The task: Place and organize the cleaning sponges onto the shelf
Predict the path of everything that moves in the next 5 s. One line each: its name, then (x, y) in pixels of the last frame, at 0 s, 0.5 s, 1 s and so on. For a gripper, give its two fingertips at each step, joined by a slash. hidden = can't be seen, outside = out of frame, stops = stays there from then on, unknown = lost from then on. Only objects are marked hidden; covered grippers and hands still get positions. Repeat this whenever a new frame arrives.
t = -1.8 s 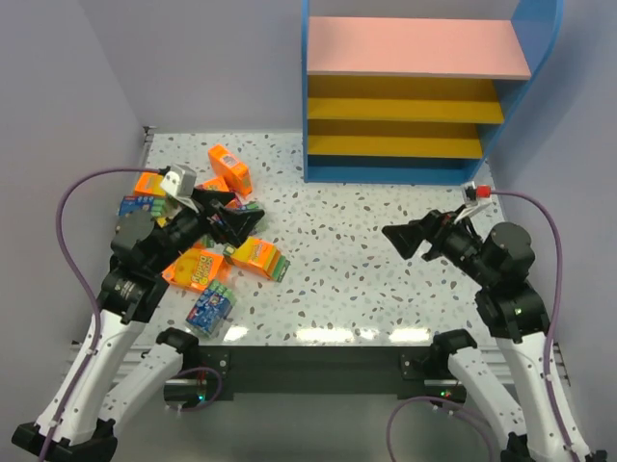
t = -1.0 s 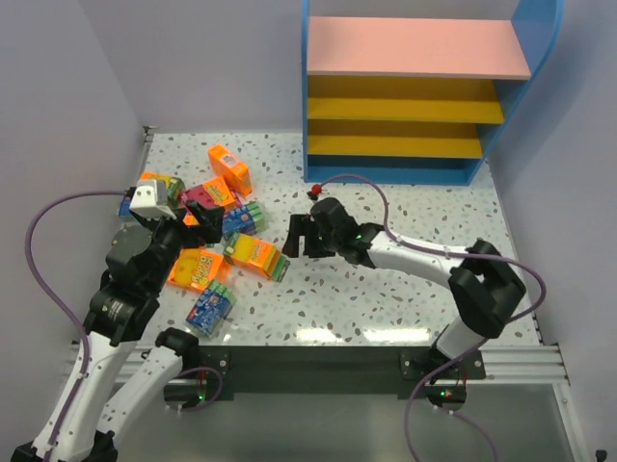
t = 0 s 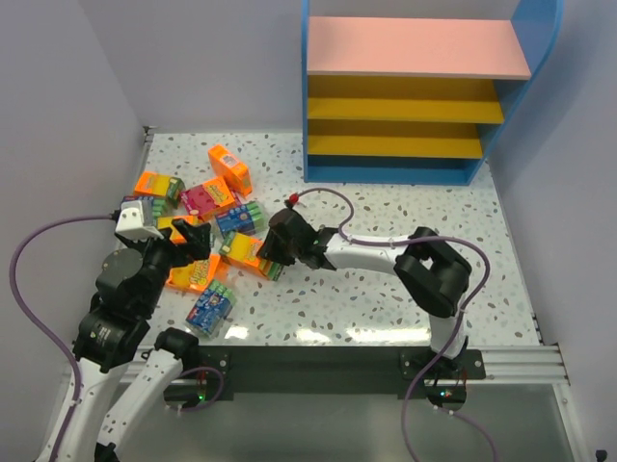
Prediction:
orange-wrapped multicolour sponge pack: (252, 255) (304, 241) (362, 217) (426, 175) (441, 160) (435, 168) (445, 152) (450, 142) (452, 137) stops
robot's left gripper: (171, 227)/(207, 222) (172, 229)/(208, 224) (187, 222)/(222, 218) (193, 219)/(227, 216) (191, 218)/(226, 216) (190, 219)/(224, 216) (189, 223)/(223, 220) (187, 225)/(221, 221) (180, 226)/(215, 221) (179, 226)/(214, 221) (190, 229)/(224, 224)
robot's right gripper: (260, 253)/(268, 256) (290, 258)/(290, 258) (380, 219)/(380, 219) (438, 178)/(438, 178) (451, 166)/(451, 166) (444, 172)/(444, 172) (451, 148)/(451, 148) (456, 138)/(456, 138) (457, 130)/(457, 130) (459, 119)/(458, 134) (424, 143)/(430, 161)

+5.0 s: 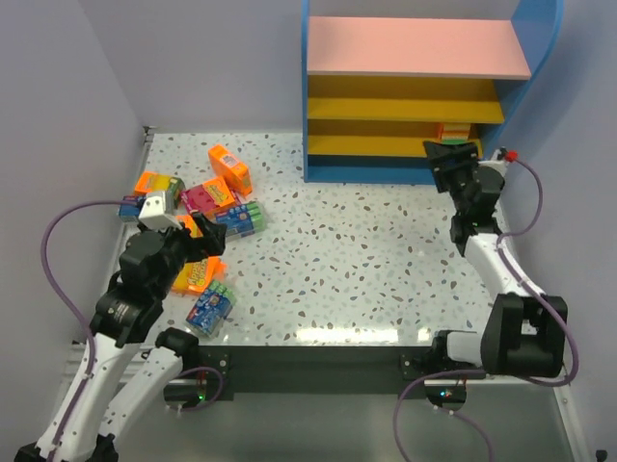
blue-wrapped green sponge pack: (241, 221) (241, 221) (241, 221) (269, 219) (325, 249) (337, 270) (334, 270) (333, 267) (333, 267) (332, 267) (338, 266)
robot's left gripper: (190, 229)/(224, 224) (191, 224)/(220, 213) (216, 216)/(233, 208) (240, 216)/(244, 214) (318, 235)/(320, 236) (321, 262)/(323, 263) (312, 268)/(313, 268) (308, 279)/(308, 279) (312, 280)/(312, 280) (310, 278)/(310, 278) (312, 268)/(312, 268)
robot's right gripper: (423, 143)/(429, 161) (331, 221)/(348, 225) (328, 255)/(347, 257) (340, 259)/(362, 261) (359, 249)/(386, 255) (355, 252)/(380, 256) (349, 272)/(365, 273) (349, 267)/(366, 266) (347, 255)/(370, 253) (339, 251)/(355, 248) (352, 255)/(357, 255)

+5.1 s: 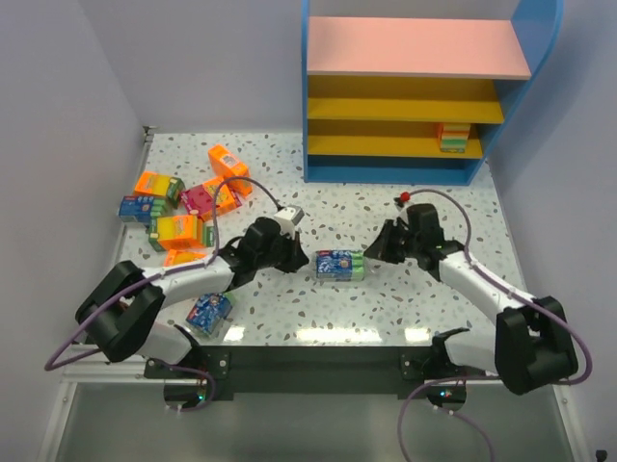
blue-wrapped green sponge pack: (340, 265) (343, 263) (343, 263) (344, 263) (344, 262) (349, 258) (382, 237) (422, 208) (442, 189) (446, 167) (444, 166)
robot's left gripper: (307, 258)/(307, 258) (281, 237)/(281, 238) (289, 251)/(289, 251) (303, 253)/(303, 253) (322, 252)/(322, 252) (320, 250)/(320, 250) (266, 219)/(290, 219) (248, 227)/(273, 226) (243, 232)/(269, 231) (242, 237)/(268, 235) (242, 239)/(268, 238)
robot's right gripper: (366, 252)/(366, 252) (385, 233)/(389, 236) (365, 252)/(382, 257) (356, 256)/(371, 260) (356, 254)/(363, 255) (362, 252)/(363, 252) (402, 236)/(402, 236) (436, 217)/(436, 217) (454, 199)/(454, 199) (457, 171)/(457, 172) (455, 167)/(455, 174)

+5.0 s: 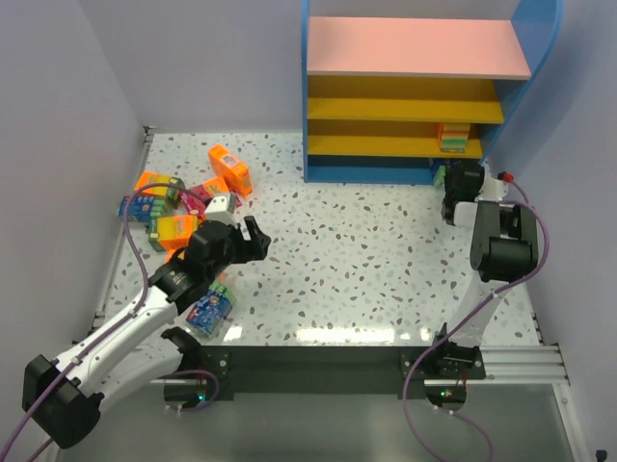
blue-wrapped green sponge pack: (210, 308) (210, 308) (210, 308) (210, 308) (210, 308) (210, 308) (210, 308) (212, 309) (227, 305) (277, 261) (305, 245)
robot's left gripper: (242, 239)/(268, 238) (240, 238)/(267, 237) (235, 235)/(262, 233) (233, 237)/(260, 235) (232, 238)/(259, 235) (224, 240)/(255, 236) (210, 254)/(244, 247) (208, 273)/(240, 264) (237, 275)/(238, 275) (302, 236)/(302, 236) (318, 216)/(340, 223)
robot's right gripper: (455, 167)/(455, 175) (453, 163)/(454, 183) (457, 180)/(457, 184) (449, 185)/(449, 185) (444, 176)/(444, 176) (441, 188)/(441, 192) (405, 183)/(416, 200) (354, 229)/(375, 241) (354, 242)/(376, 252) (367, 247)/(393, 258) (370, 249)/(396, 259)

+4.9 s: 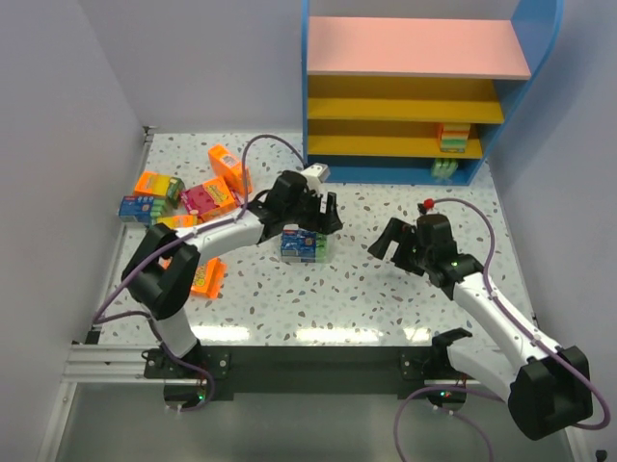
blue-wrapped green sponge pack: (305, 245) (305, 245) (304, 246) (303, 246) (304, 247) (320, 247) (383, 211) (407, 197) (411, 179) (414, 175) (409, 170)
robot's left gripper: (321, 219)/(341, 225) (277, 207)/(294, 209) (281, 235)/(281, 235) (270, 236)/(270, 236) (283, 240)/(283, 240) (279, 237)/(279, 237) (248, 226)/(271, 224) (240, 235)/(263, 233) (232, 243)/(256, 241) stops
robot's right gripper: (370, 249)/(397, 260) (354, 246)/(378, 253) (325, 234)/(347, 237) (314, 243)/(332, 245) (316, 242)/(325, 244) (330, 246)/(330, 246) (399, 214)/(399, 214) (417, 205)/(417, 205) (423, 172)/(423, 172) stops

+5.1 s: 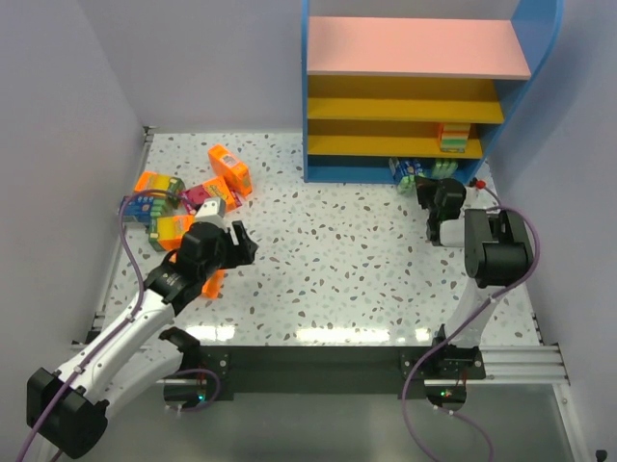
orange box with yellow sponge: (196, 275) (196, 275) (196, 275) (196, 275) (196, 275) (198, 273) (216, 257) (286, 265) (310, 268) (314, 271) (321, 277)
robot's left gripper: (231, 247)/(255, 245) (230, 249)/(254, 246) (228, 250)/(252, 247) (221, 247)/(249, 243) (194, 244)/(226, 233) (182, 264)/(201, 252) (206, 255)/(218, 246) (296, 252)/(306, 248) (298, 239)/(318, 236) (279, 249)/(284, 250) (295, 262)/(298, 263)
robot's right gripper: (417, 177)/(417, 177) (417, 165)/(417, 165) (414, 154)/(414, 161) (416, 164)/(415, 180) (396, 185)/(401, 202) (363, 239)/(377, 250) (365, 258)/(383, 266) (366, 260)/(386, 268) (365, 259)/(386, 266) (349, 266)/(372, 271) (330, 275)/(349, 280)

